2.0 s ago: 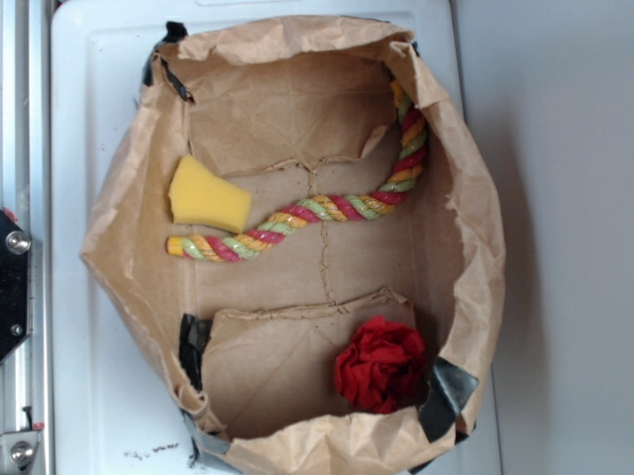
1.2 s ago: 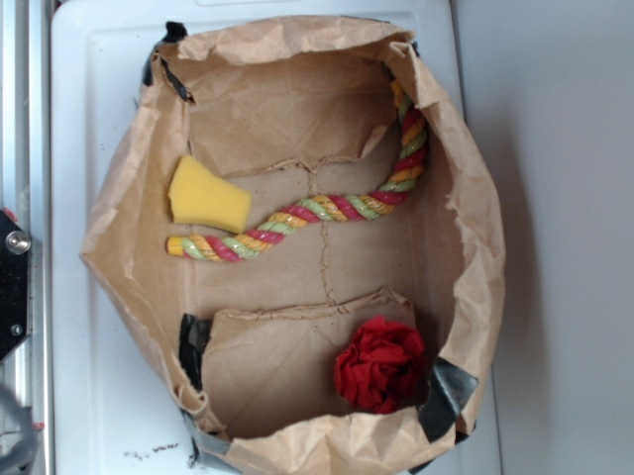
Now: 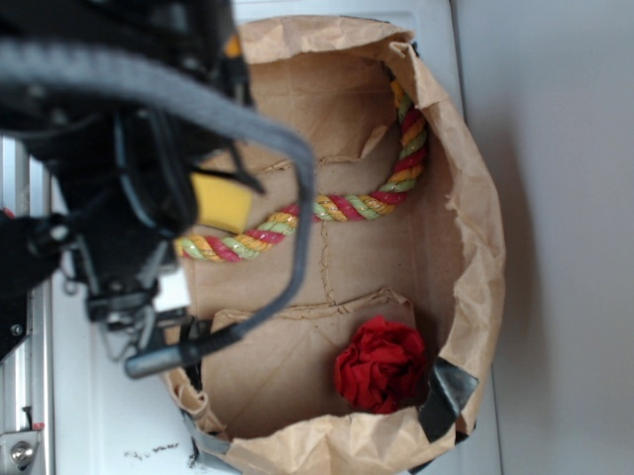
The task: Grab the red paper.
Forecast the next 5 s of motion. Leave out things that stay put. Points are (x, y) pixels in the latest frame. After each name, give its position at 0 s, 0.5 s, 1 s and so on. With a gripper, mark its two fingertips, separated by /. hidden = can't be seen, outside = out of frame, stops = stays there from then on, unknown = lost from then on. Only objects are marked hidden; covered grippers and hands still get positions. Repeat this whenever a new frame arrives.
black robot gripper: (149, 213)/(149, 114) (235, 222)/(226, 123) (293, 269)/(277, 170) (305, 292)/(285, 196) (323, 279)/(303, 184) (325, 268)/(304, 175) (313, 269)/(287, 180) (326, 285)/(294, 202) (360, 302)/(324, 227) (384, 325)/(350, 253) (396, 341)/(369, 272)

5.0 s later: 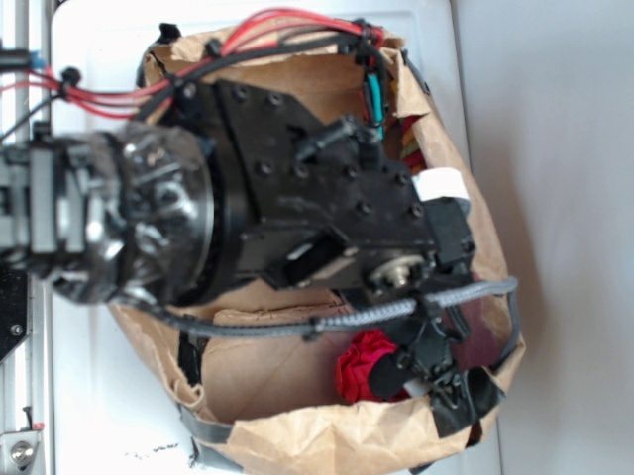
crumpled red paper: (380, 365) (380, 365) (380, 365) (380, 365) (380, 365) (379, 368) (385, 366) (392, 351) (374, 335) hidden hidden
black robot gripper: (396, 341)/(369, 272) (380, 366)/(357, 293) (372, 388)/(357, 315) (376, 393)/(360, 318) (381, 398)/(365, 331) (387, 390)/(373, 340) (400, 382)/(388, 344) (410, 367)/(399, 331) (361, 361)/(353, 324) (279, 372)/(275, 333) (233, 334)/(229, 295)

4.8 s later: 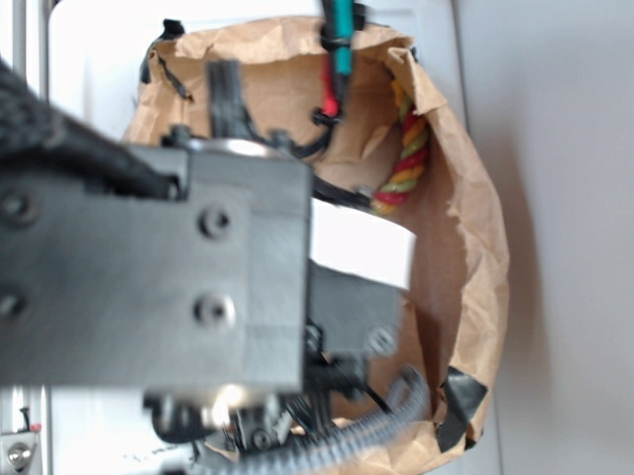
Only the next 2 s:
crumpled red paper: hidden hidden (262, 272) (301, 240) (303, 242)
black robot gripper: (224, 346)/(220, 307) (247, 317)/(243, 278) (281, 283)/(277, 245) (319, 252)/(316, 214) (321, 254)/(317, 217)

